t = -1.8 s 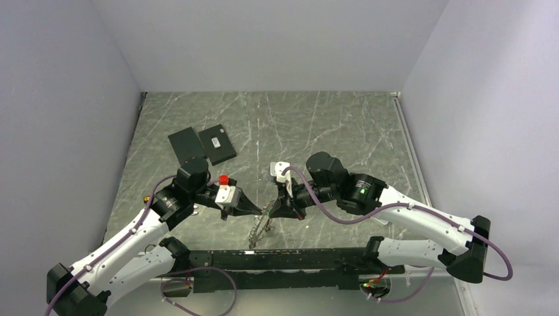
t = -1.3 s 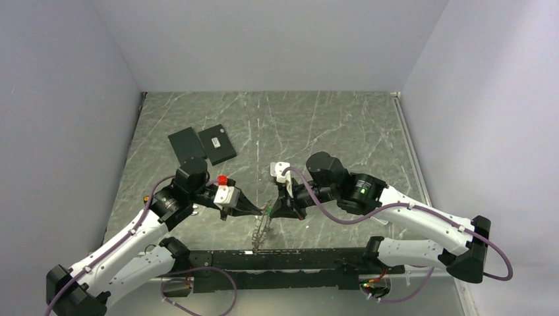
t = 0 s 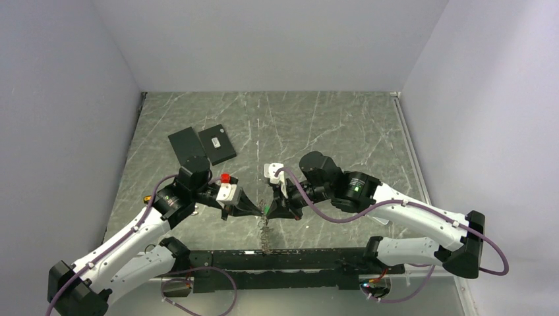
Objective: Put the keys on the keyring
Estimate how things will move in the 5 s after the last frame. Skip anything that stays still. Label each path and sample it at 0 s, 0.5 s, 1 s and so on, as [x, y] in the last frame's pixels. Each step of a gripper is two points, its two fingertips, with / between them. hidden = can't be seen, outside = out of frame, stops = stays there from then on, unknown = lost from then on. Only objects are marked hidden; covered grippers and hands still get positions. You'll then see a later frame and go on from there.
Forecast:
large metal keyring with small rings: [265, 229] [262, 226] stops
silver key with black tag: hidden hidden hidden hidden [311, 236] [311, 236] [311, 236] [310, 234] [306, 224] [293, 196] [280, 204]
robot's right gripper: [267, 216]/[267, 216] [269, 213]/[269, 213] [271, 211]/[271, 211] [270, 211]/[270, 211] [297, 200]/[311, 197] [302, 222]/[318, 227] [307, 232]/[318, 237] [311, 230]/[312, 230] [311, 223]/[311, 223] [289, 192]/[289, 192] [276, 196]/[276, 196]

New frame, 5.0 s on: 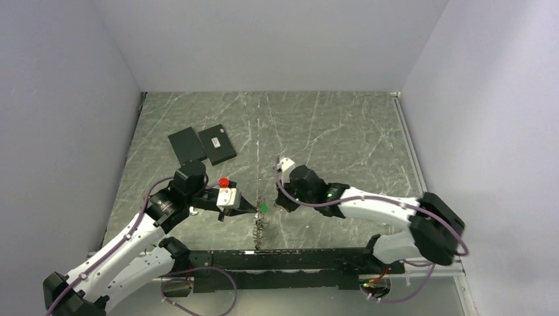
large metal keyring with small rings: [259, 223] [259, 222] [259, 222] [259, 222] [268, 212] [246, 208] [239, 205] [233, 203] [228, 203] stops
key with green tag: [264, 208] [260, 207] [259, 207] [261, 206] [269, 193] [255, 191] [235, 189] hidden [229, 185] [226, 184] [220, 186]
silver key with black tag: [279, 205] [282, 213] [283, 214] [279, 205] [266, 210] [262, 210] [262, 210] hidden hidden hidden hidden
robot's left gripper: [257, 211]/[257, 211] [256, 210]/[256, 210] [255, 210]/[255, 210] [255, 210]/[255, 210] [270, 193]/[270, 193] [251, 190]/[251, 190] [230, 191]/[230, 191] [225, 191]/[225, 191] stops
robot's right gripper: [277, 201]/[277, 201] [281, 211]/[281, 211] [282, 208]/[282, 208] [281, 203]/[281, 203] [270, 194]/[290, 181] [275, 193]/[294, 182] [264, 211]/[276, 201] [257, 215]/[268, 207] [271, 231]/[273, 207] [269, 225]/[265, 208] [262, 221]/[259, 210]

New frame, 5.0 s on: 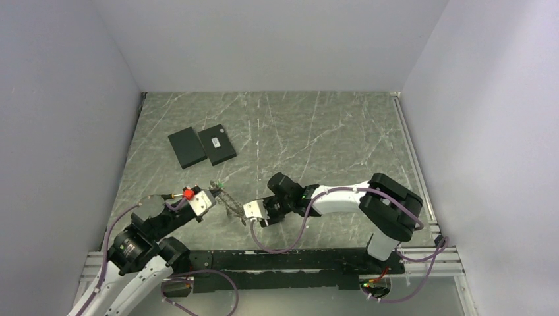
large metal keyring with small rings: [228, 201] [226, 202] [228, 202] [230, 203] [246, 218] [254, 227] [253, 224] [256, 229] [258, 232] stops
key with green tag: [219, 186] [222, 184] [224, 184] [224, 186] [240, 199] [258, 211] [264, 210] [267, 216] [268, 219] stops
silver key with black tag: hidden hidden hidden [259, 212] [267, 200] [271, 206] [270, 221] stops
robot's left gripper: [222, 189]/[222, 189] [221, 189]/[221, 189] [221, 188]/[221, 188] [222, 189]/[222, 189] [240, 205]/[240, 205] [252, 214]/[252, 214] [253, 213]/[253, 213] [257, 221]/[257, 221] stops
robot's right gripper: [262, 220]/[259, 211] [260, 218]/[258, 212] [260, 215]/[260, 215] [266, 209]/[266, 209] [267, 196]/[267, 196] [271, 204]/[271, 204] [270, 220]/[270, 220] [270, 225]/[270, 225] [267, 224]/[267, 224] stops

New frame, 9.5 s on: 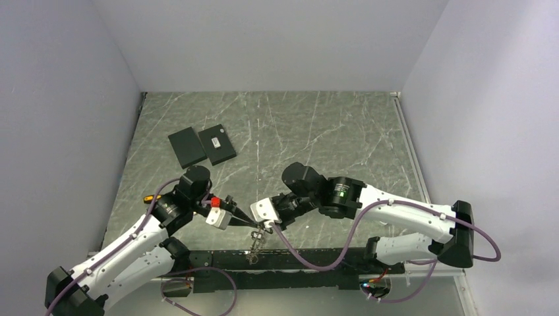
robot's right gripper: [258, 222]/[258, 222] [258, 223]/[258, 223] [259, 222]/[259, 221] [259, 219]/[256, 210] [259, 214]/[256, 201] [259, 213]/[255, 196] [262, 216]/[257, 197] [262, 221]/[254, 190] [263, 221]/[254, 190] [259, 217]/[250, 187] [259, 212]/[250, 182]

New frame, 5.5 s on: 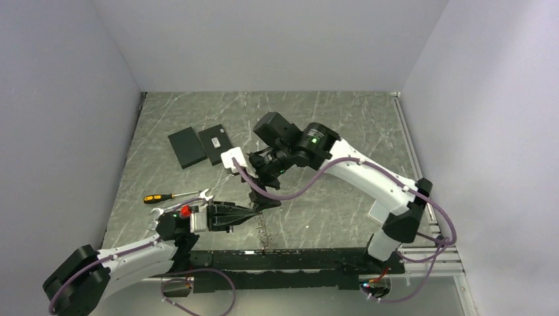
large metal keyring with small rings: [262, 229] [259, 218] [248, 186] [229, 185] [247, 194] [261, 199] [267, 201] [261, 200] [264, 204] [267, 201] [259, 197]
key with green tag: hidden [256, 197] [236, 169] [233, 179] [256, 184] [260, 183] [263, 182] stops
robot's left gripper: [261, 211]/[261, 211] [258, 204]/[258, 204] [238, 165]/[238, 165] [231, 179]/[231, 179] [253, 190]/[253, 190] [257, 185]/[257, 185] [259, 183]/[259, 183] [260, 182]/[260, 182] [255, 181]/[257, 186] [259, 180]/[260, 184] [259, 180]/[260, 182]
robot's right gripper: [254, 211]/[243, 182] [254, 192]/[253, 160] [262, 138]/[285, 122] [260, 167]/[274, 145] [269, 180]/[271, 163] [267, 185]/[267, 173] [263, 186]/[263, 177] [261, 182]/[261, 181] stops

